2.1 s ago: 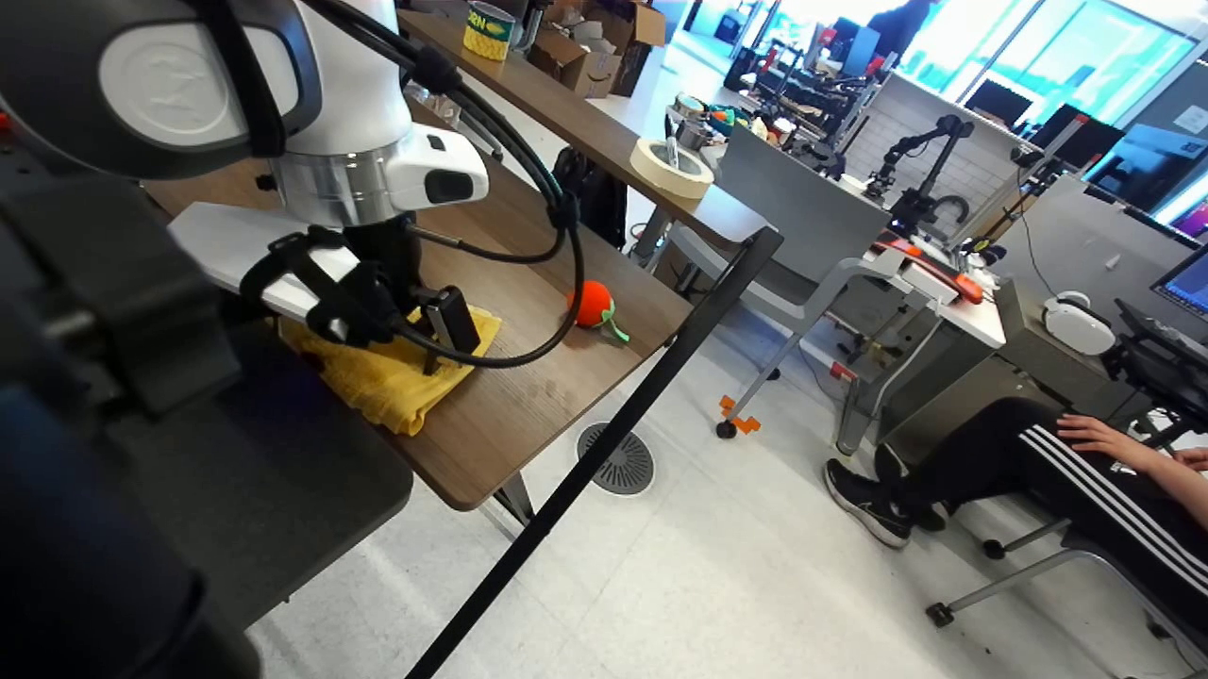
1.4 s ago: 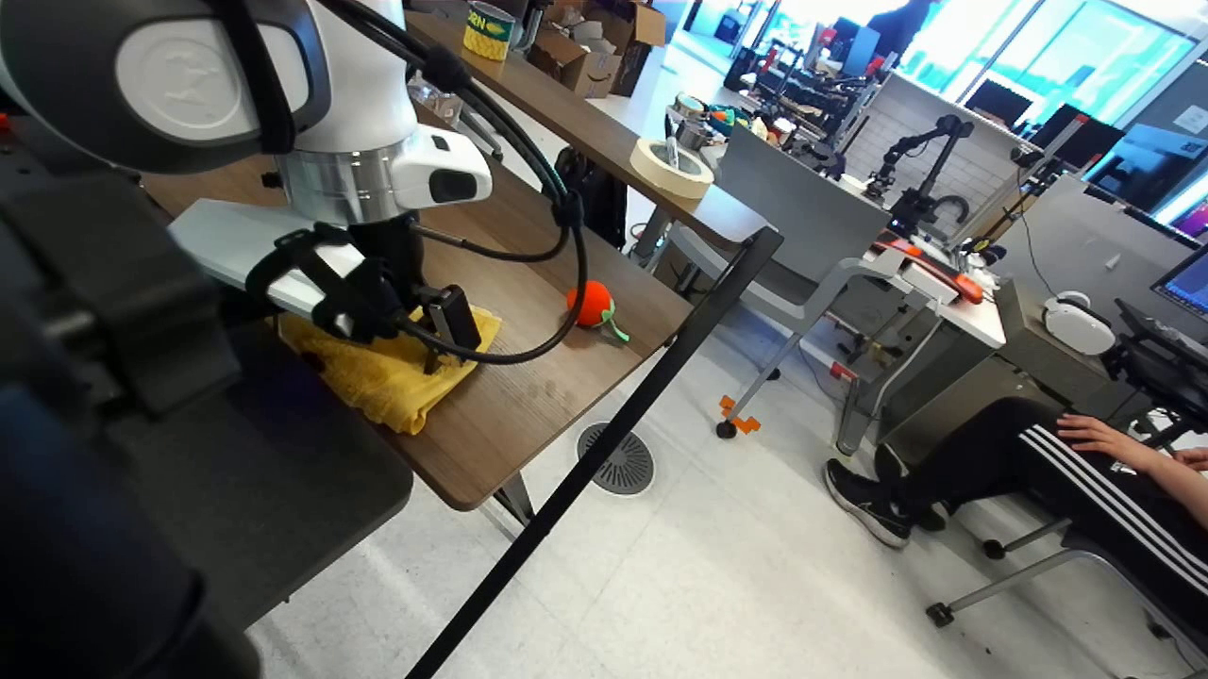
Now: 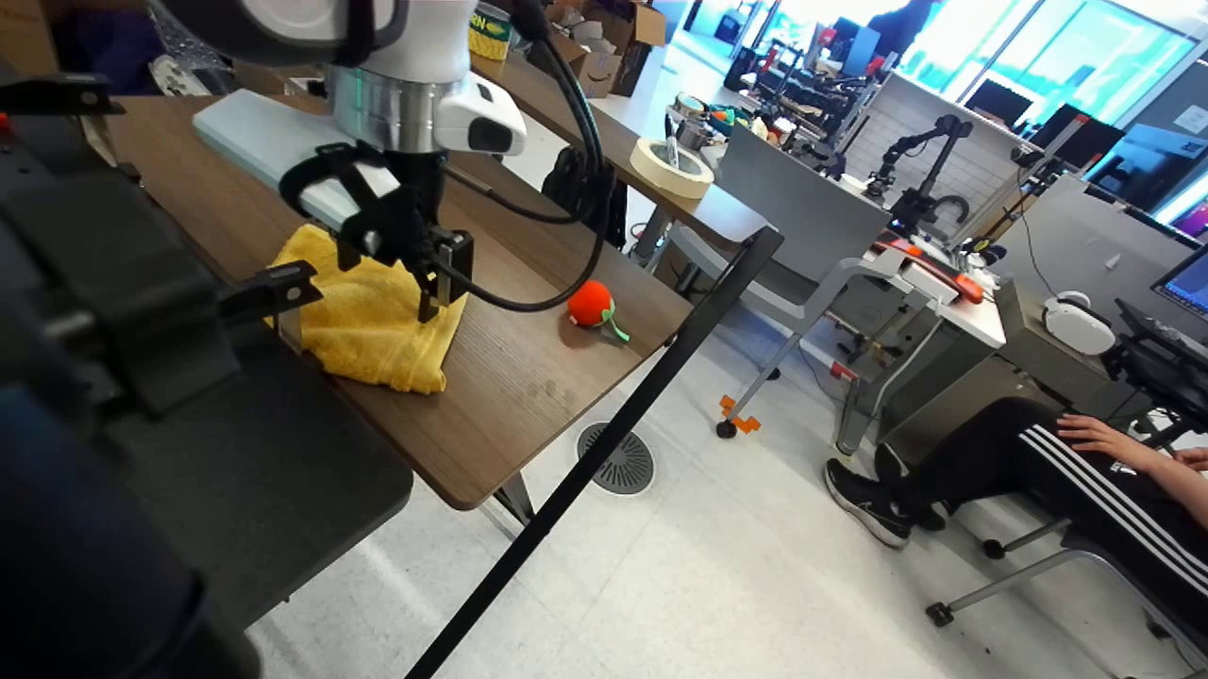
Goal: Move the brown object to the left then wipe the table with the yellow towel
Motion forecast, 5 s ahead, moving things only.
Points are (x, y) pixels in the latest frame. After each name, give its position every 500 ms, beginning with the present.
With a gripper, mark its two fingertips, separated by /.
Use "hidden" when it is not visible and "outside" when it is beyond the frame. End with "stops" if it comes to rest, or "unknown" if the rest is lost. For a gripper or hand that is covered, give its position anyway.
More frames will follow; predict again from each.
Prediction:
yellow towel: (374, 313) (389, 313) (470, 367) (494, 410) (455, 369) (400, 301) (380, 271) (380, 273) (381, 274) (360, 262) (379, 237)
gripper: (427, 315)/(354, 269) (468, 343)/(412, 289) (566, 407)/(510, 358) (581, 436)/(520, 390) (566, 412)/(510, 374) (453, 290)/(416, 262) (459, 283)/(413, 248) (455, 272)/(395, 228) (427, 281)/(363, 236) (401, 296)/(337, 250) (404, 252)/(349, 212)

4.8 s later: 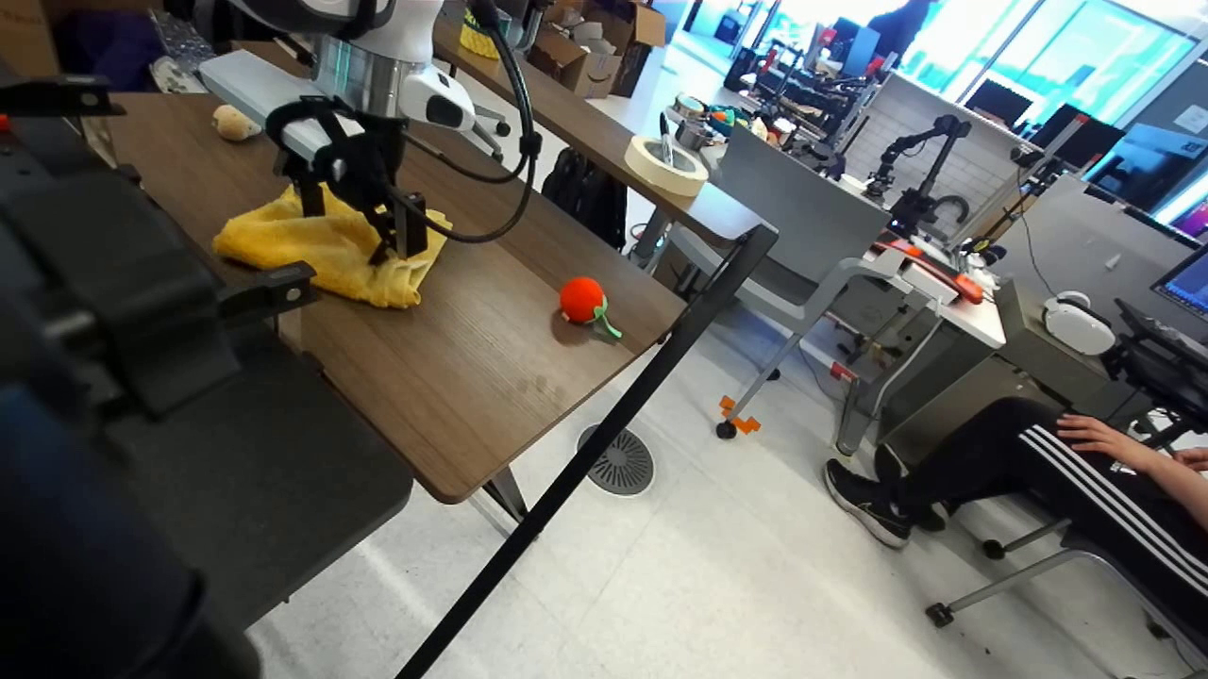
yellow towel: (332, 247) (443, 230) (492, 230) (460, 188) (476, 186) (498, 200) (494, 215) (386, 153) (404, 168) (518, 263) (540, 290)
red toy tomato: (585, 302) (585, 302) (585, 302) (585, 302) (585, 302) (585, 302) (585, 302) (585, 302) (585, 302) (623, 347) (623, 540)
gripper: (379, 270)/(316, 228) (481, 255)/(439, 216) (521, 272)/(488, 233) (461, 206)/(425, 173) (440, 176)/(405, 145) (533, 249)/(505, 214) (510, 253)/(477, 213) (379, 165)/(338, 123) (428, 188)/(391, 148) (551, 305)/(523, 259) (559, 329)/(530, 279)

